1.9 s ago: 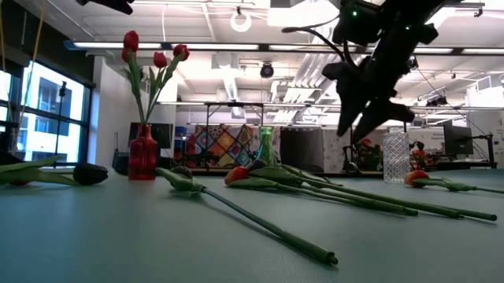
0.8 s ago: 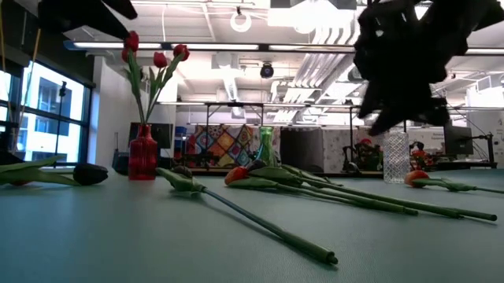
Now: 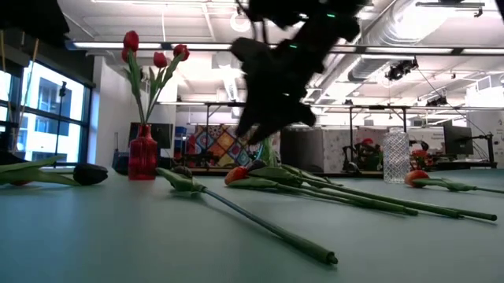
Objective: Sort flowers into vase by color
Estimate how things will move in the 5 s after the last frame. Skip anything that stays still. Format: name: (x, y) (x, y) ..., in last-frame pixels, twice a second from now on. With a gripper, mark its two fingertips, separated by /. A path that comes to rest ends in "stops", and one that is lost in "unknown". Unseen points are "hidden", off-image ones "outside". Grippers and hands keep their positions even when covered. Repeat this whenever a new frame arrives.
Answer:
orange tulip: (450, 185) (450, 185) (450, 185) (450, 185) (450, 185) (449, 185) (436, 151) (422, 108) (407, 65) (404, 46) (397, 57)
robot's left gripper: (65, 46)/(68, 34) (22, 103)/(28, 95) (37, 109)/(42, 103) (67, 99)/(72, 91) (76, 100)/(84, 88) (75, 100)/(83, 88) (76, 100)/(85, 88) (78, 100)/(87, 88) (85, 101)/(94, 90) (90, 100)/(100, 88) (93, 97)/(103, 85)
robot's right gripper: (240, 136)/(251, 144) (235, 130)/(248, 136) (352, 150)/(362, 148) (415, 153)/(430, 153) (415, 170)/(429, 169) (423, 185)/(430, 185) (407, 174)/(407, 174) (374, 94)/(374, 94) (394, 33)/(394, 33) (404, 6)/(404, 6) (382, 21)/(382, 21)

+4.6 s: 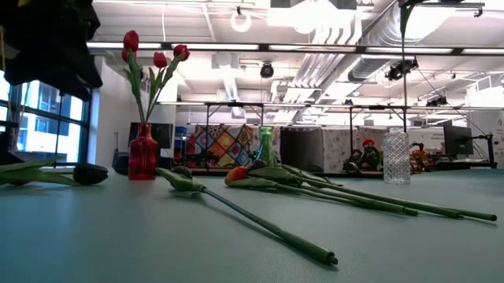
orange tulip: (404, 43) (396, 61) (388, 78) (390, 94) (394, 106) (391, 107) stops
robot's left gripper: (91, 99)/(101, 87) (94, 96)/(104, 84) (94, 97)/(104, 85) (93, 98)/(103, 86) (91, 99)/(100, 87) (90, 98)/(100, 86) (90, 97)/(100, 84) (99, 90)/(107, 76) (94, 77)/(100, 59) outside/(9, 114) outside/(16, 149)
robot's right gripper: (400, 6)/(400, 6) (382, 24)/(382, 24) (380, 46)/(380, 46) (381, 75)/(381, 75) (387, 68)/(392, 68) (382, 69)/(392, 70) (389, 63)/(403, 65) (383, 49)/(395, 56) (357, 62)/(370, 71) (333, 84)/(347, 94) (294, 76)/(308, 93)

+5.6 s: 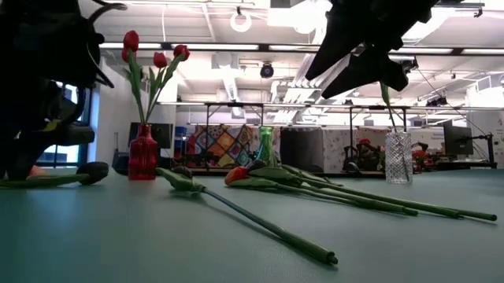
orange tulip: (11, 177) (18, 180) (19, 180) (21, 182) (26, 183) (40, 170) (76, 120) (134, 62) (193, 8) (209, 12) (221, 9)
dark purple tulip: (44, 179) (74, 179) (74, 179) (74, 179) (76, 179) (81, 180) (94, 184) stops
robot's left gripper: outside/(13, 189) (66, 160)/(68, 160) (60, 155)/(68, 155) (41, 176)/(55, 176) (60, 181)/(63, 181) (63, 188)/(70, 188) (109, 134)/(109, 134) outside outside outside outside
robot's right gripper: (310, 80)/(324, 96) (322, 87)/(336, 102) (322, 88)/(336, 102) (324, 89)/(338, 104) (326, 91)/(339, 105) (326, 91)/(339, 105) (313, 69)/(326, 88) outside/(263, 17) outside outside outside

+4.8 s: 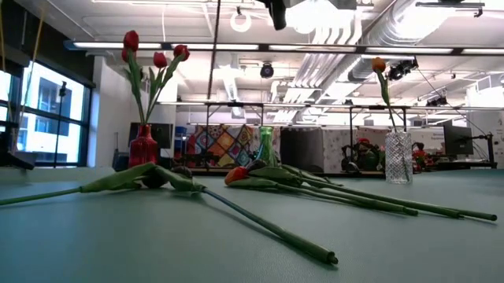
orange tulip: (218, 14) (224, 4) hidden (389, 33) (407, 47) (407, 60) (397, 75) (397, 98) (399, 109) stops
robot's left gripper: outside outside outside outside outside outside outside outside (173, 6)/outside (155, 21)/(159, 7) (128, 77)/(133, 64)
robot's right gripper: outside outside (322, 7)/(322, 7) (389, 20)/(389, 20) (418, 29)/(418, 29) (402, 42)/(402, 42) (395, 55)/(395, 55) (385, 67)/(394, 67) (384, 54)/(395, 56) (366, 18)/(371, 27) (368, 54)/(375, 65)

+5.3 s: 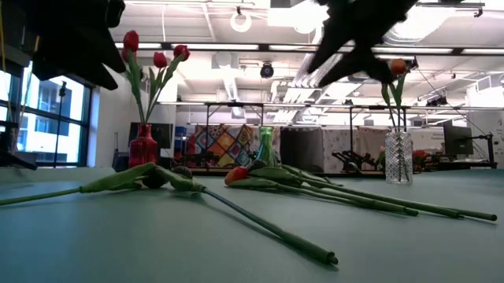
orange tulip: (309, 178) (309, 178) (308, 178) (307, 179) (306, 180) (306, 169) (309, 105) (366, 37) (397, 34) (405, 46) (409, 55)
dark purple tulip: (335, 187) (335, 187) (333, 187) (331, 187) (329, 187) (324, 177) (303, 183) stops
dark purple tulip: (346, 193) (346, 193) (346, 193) (346, 193) (346, 193) (360, 187) (369, 186) stops
robot's left gripper: (117, 87)/(123, 73) (106, 76)/(111, 60) (104, 78)/(108, 62) (98, 86)/(103, 72) (97, 86)/(101, 72) (87, 85)/(91, 69) (89, 85)/(94, 70) (91, 84)/(96, 69) (95, 82)/(100, 67) (108, 84)/(114, 70) (117, 88)/(124, 76)
robot's right gripper: (310, 76)/(319, 87) (274, 154)/(280, 158) (271, 171)/(278, 174) (277, 177)/(284, 179) (270, 184)/(277, 187) (272, 172)/(273, 172) (280, 83)/(280, 83) outside (384, 2)/(384, 2) (402, 17)/(402, 17) (417, 22)/(417, 22)

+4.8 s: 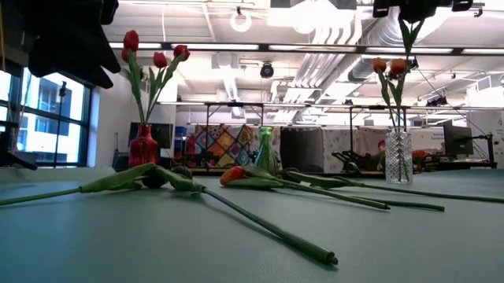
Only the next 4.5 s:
orange tulip: (408, 54) (409, 55) (355, 43) (363, 34) (373, 29) (387, 34) (390, 54) (392, 63) (391, 77) (393, 88)
robot's left gripper: (112, 86)/(119, 73) (121, 91)/(128, 80) (130, 91)/(137, 81) (140, 85)/(148, 74) (144, 83)/(151, 71) (147, 80)/(155, 69) (149, 77)/(157, 64) stops
robot's right gripper: (413, 21)/(413, 21) (413, 20)/(413, 20) (333, 9)/(333, 9) (350, 10)/(350, 10) outside outside (383, 29)/(383, 29) (385, 21)/(385, 21) (381, 45)/(381, 45) (380, 52)/(388, 55)

